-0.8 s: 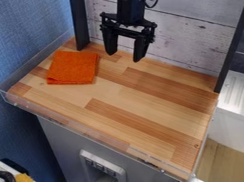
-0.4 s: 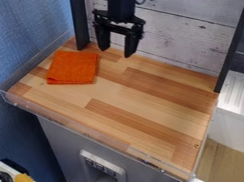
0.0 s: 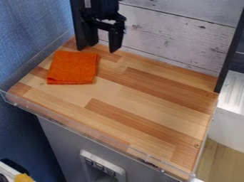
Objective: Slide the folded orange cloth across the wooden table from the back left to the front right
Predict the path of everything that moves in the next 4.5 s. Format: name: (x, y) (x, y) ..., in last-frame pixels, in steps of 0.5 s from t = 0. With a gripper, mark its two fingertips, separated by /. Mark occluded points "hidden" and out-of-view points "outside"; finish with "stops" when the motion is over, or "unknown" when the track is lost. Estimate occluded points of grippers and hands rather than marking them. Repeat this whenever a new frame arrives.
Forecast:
folded orange cloth: (73, 68) (73, 68) (73, 68) (73, 68) (73, 68) (73, 68) (84, 72) (112, 84) (140, 103) (147, 116)
black robot gripper: (92, 45)/(112, 52) (80, 40)/(98, 45) (74, 36)/(90, 41) (75, 48)/(83, 50) (76, 57)/(79, 58) (78, 64)/(81, 65) (89, 72)/(92, 73) (117, 84)/(120, 85) (146, 103)/(150, 104) (153, 114)/(157, 115)

